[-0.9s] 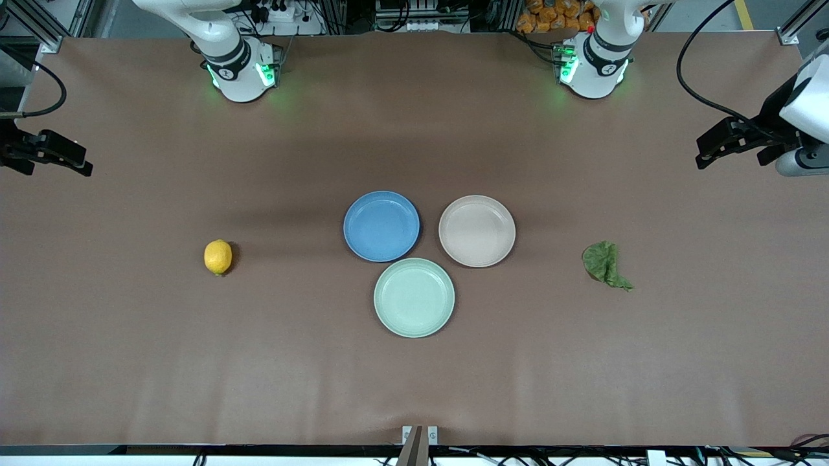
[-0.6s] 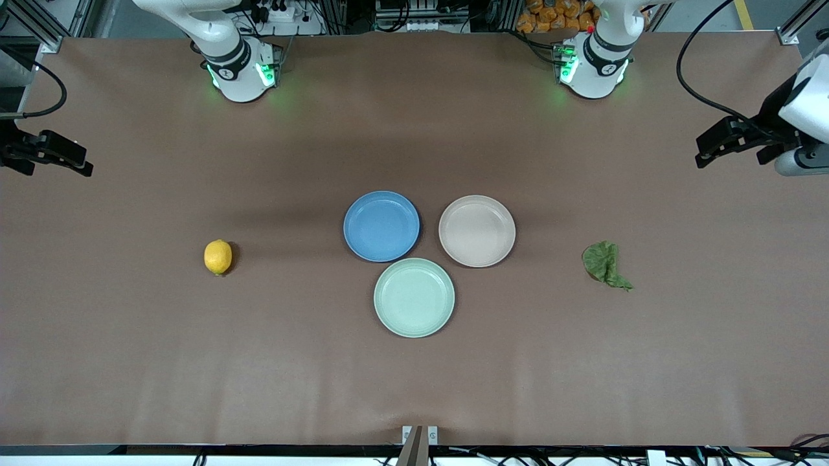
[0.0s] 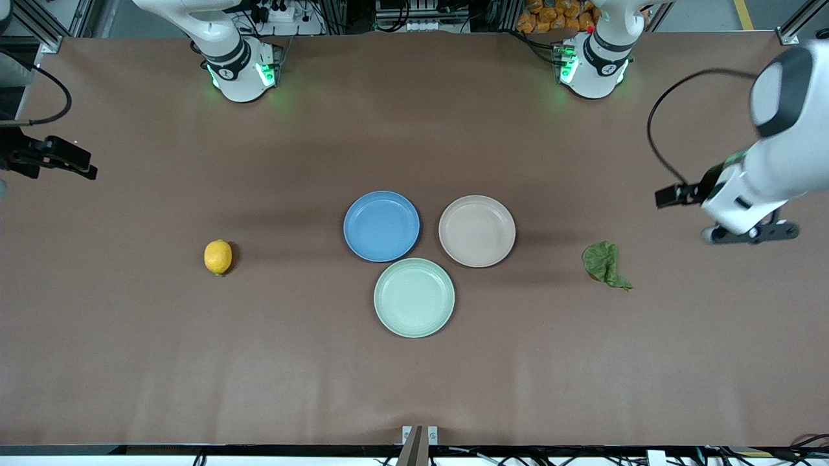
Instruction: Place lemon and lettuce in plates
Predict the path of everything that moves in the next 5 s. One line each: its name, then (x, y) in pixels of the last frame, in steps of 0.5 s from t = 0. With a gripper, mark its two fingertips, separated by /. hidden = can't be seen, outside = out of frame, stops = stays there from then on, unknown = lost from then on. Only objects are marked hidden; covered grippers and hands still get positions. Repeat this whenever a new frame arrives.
yellow lemon: (218, 258) (218, 258) (218, 258) (218, 258) (219, 258) (221, 257) (224, 255) (264, 249) (320, 241) (369, 235) (371, 237)
green lettuce leaf: (605, 265) (605, 265) (605, 265) (605, 265) (607, 265) (607, 268) (580, 260) (546, 246) (515, 233) (487, 222) (488, 223)
robot's left gripper: (660, 206)/(705, 202) (627, 232)/(665, 229) (603, 249)/(637, 246) (595, 258)/(623, 257) (601, 258)/(612, 258) (604, 263)/(606, 263) (581, 256)/(583, 256) (521, 235)/(522, 234) (484, 214)/(485, 214) (481, 234)/(500, 226) (539, 267)/(577, 252)
robot's right gripper: (42, 174)/(95, 175) (105, 225)/(149, 225) (148, 263)/(186, 264) (182, 274)/(216, 274) (199, 268)/(232, 268) (213, 265)/(234, 265) (217, 265)/(237, 264) (252, 265)/(273, 265) (322, 247)/(343, 244) (360, 240)/(380, 236) (360, 243)/(389, 238)

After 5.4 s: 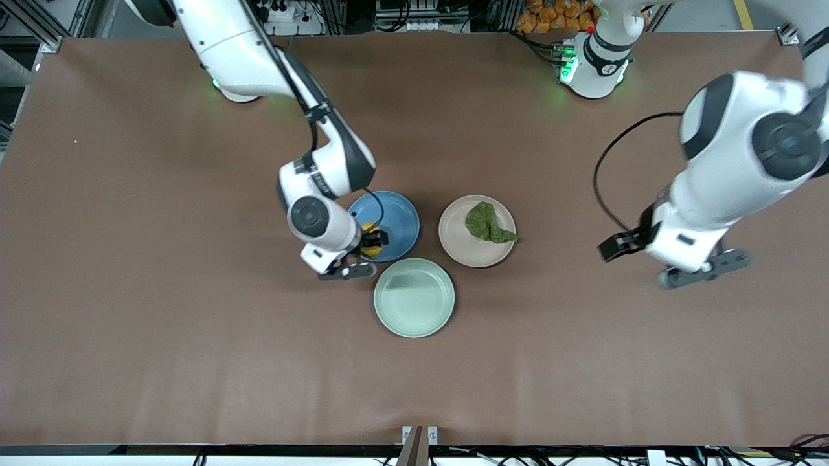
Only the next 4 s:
robot's left gripper: (608, 256)/(652, 243) (666, 224)/(715, 213) (672, 206)/(725, 199) (689, 197)/(741, 192) (684, 172)/(736, 168) (692, 162)/(746, 158) stops
robot's right gripper: (345, 247)/(378, 243) (283, 265)/(318, 263) (205, 282)/(244, 280) (133, 261)/(175, 258) (98, 216)/(147, 211) (49, 179)/(103, 176) (43, 159)/(96, 161) (43, 153)/(94, 158) (42, 161)/(93, 166)

